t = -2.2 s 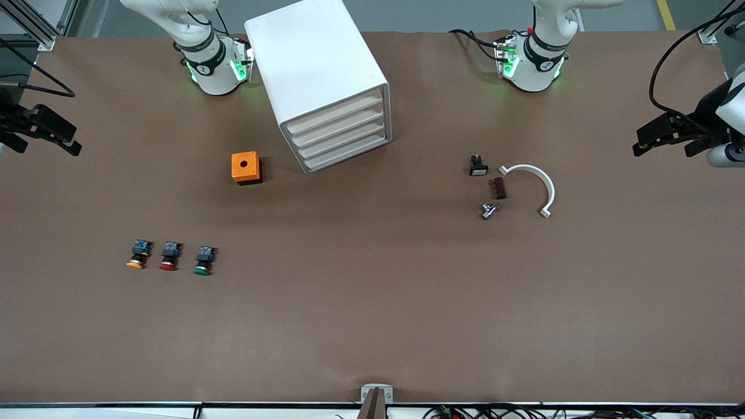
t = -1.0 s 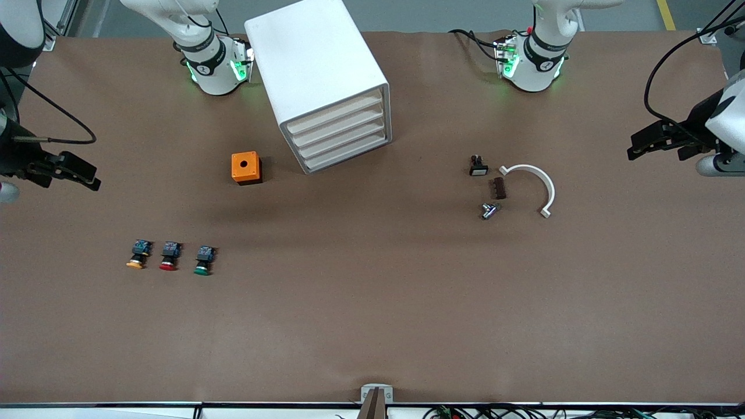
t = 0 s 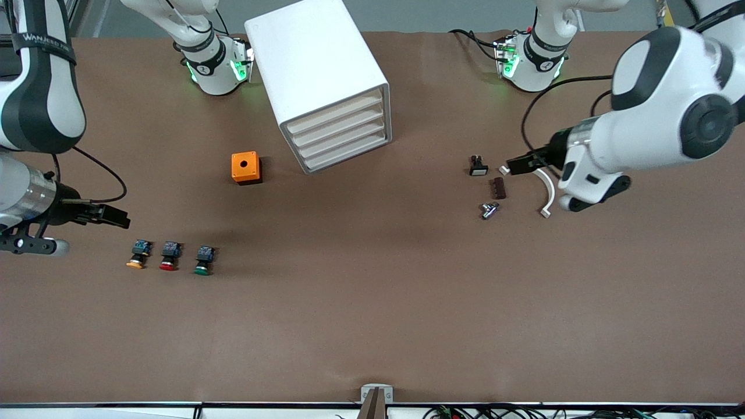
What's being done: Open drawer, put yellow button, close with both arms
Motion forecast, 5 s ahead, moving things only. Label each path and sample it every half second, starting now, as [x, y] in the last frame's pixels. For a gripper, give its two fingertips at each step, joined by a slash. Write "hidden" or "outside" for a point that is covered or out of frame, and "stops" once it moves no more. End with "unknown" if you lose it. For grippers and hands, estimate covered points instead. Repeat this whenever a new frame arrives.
yellow push button: [140, 254] [140, 254] [140, 254] [140, 254] [140, 254] [140, 254] [141, 255] [140, 256] [136, 257] [137, 248] [157, 226]
white cabinet drawer: [319, 71] [319, 71] [319, 71] [319, 71] [319, 71] [319, 71] [319, 71] [319, 71] [320, 75] [325, 88] [330, 101]
robot's left gripper: [508, 165]/[544, 149] [451, 170]/[473, 138] [407, 159]/[418, 126] [390, 150]/[394, 122] [378, 133]/[379, 116] [364, 115]/[364, 98] [359, 106]/[360, 94] [357, 99]/[357, 95] [358, 101]/[358, 98] [365, 119]/[365, 116] [376, 144]/[376, 140]
robot's right gripper: [87, 221]/[126, 224] [105, 238]/[141, 241] [101, 251]/[135, 253] [107, 255]/[138, 257] [122, 249]/[151, 251] [123, 246]/[152, 249] [134, 248]/[149, 249] [135, 248]/[148, 249] [131, 250]/[144, 250] [127, 243]/[141, 243] [133, 223]/[148, 224]

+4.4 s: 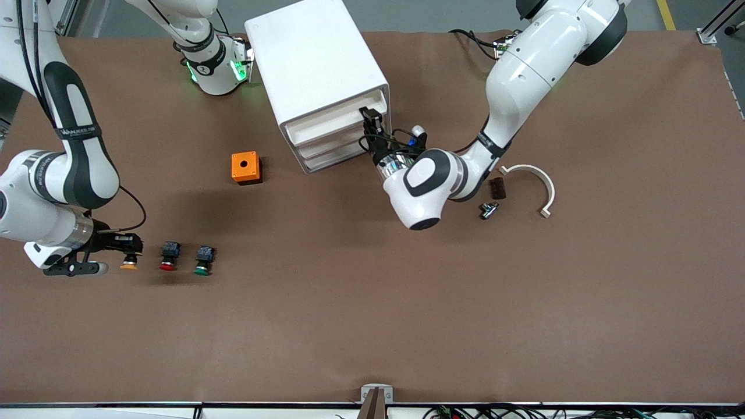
yellow push button: [130, 255] [151, 233] [172, 211] [196, 190] [234, 173] [280, 160] [321, 149] [339, 151] [348, 155] stops
white cabinet drawer: [324, 84] [329, 97] [334, 110] [338, 121] stops
robot's left gripper: [361, 111]/[361, 108] [374, 138]/[374, 135] [378, 152]/[377, 147] [378, 164]/[379, 149] [373, 180]/[382, 152] [372, 191]/[390, 158] [384, 197]/[408, 169] [393, 203]/[421, 181] [398, 213]/[429, 193] [385, 206]/[418, 190] [374, 195]/[407, 181]
robot's right gripper: [125, 247]/[139, 247] [130, 230]/[145, 231] [153, 203]/[169, 207] [196, 174]/[211, 182] [241, 156]/[253, 167] [286, 146]/[294, 160] [329, 137]/[335, 151] [351, 141]/[355, 154] [352, 144]/[358, 160] [328, 147]/[341, 178] [251, 163]/[276, 190]

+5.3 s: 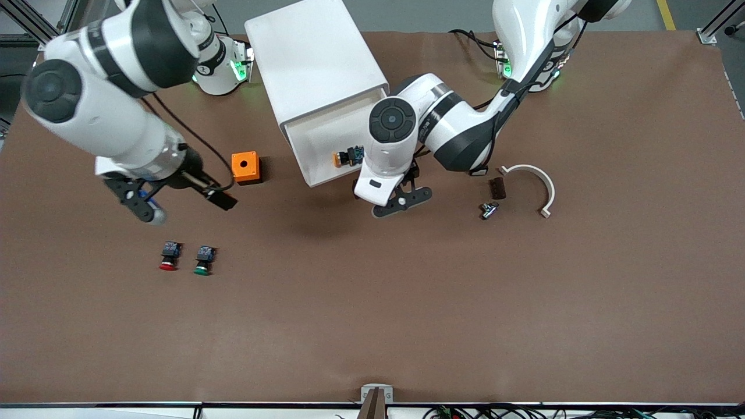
yellow push button: [349, 156] [349, 156] [345, 149] [338, 132] [334, 121] [332, 117] stops
white cabinet drawer: [338, 121] [338, 121] [335, 114] [329, 97] [324, 85] [322, 79] [319, 72] stops
robot's left gripper: [367, 195]/[401, 182] [356, 186]/[389, 175] [343, 173]/[376, 161] [333, 157]/[365, 145] [326, 145]/[357, 132] [321, 137]/[351, 122] [321, 132]/[350, 117] [320, 131]/[349, 116] [325, 142]/[355, 127] [353, 175]/[386, 160] [421, 186]/[457, 179]
robot's right gripper: [203, 178]/[231, 203] [133, 185]/[168, 199] [65, 184]/[110, 186] [38, 170]/[83, 171] [40, 166]/[86, 166] [37, 177]/[84, 175] [44, 177]/[90, 176] [38, 175]/[85, 174] [33, 175]/[80, 174] stops

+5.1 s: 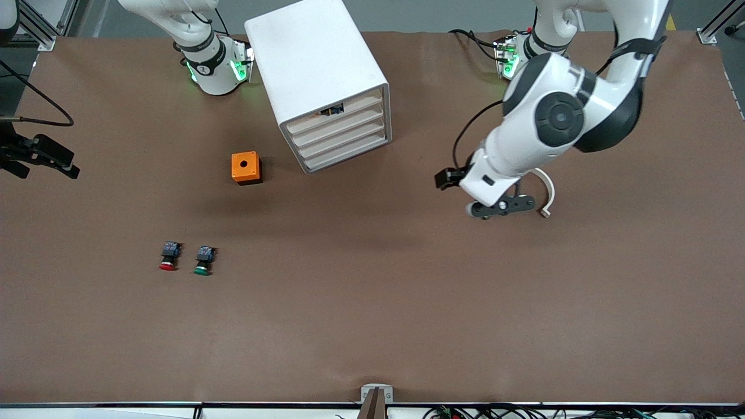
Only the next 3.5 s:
robot's left gripper: [441, 186]/[477, 181] [521, 187]/[556, 177] [550, 188]/[585, 175] [589, 174]/[629, 172] [613, 155]/[655, 156] [612, 156]/[655, 158] [617, 157]/[660, 159] [624, 156]/[669, 158]

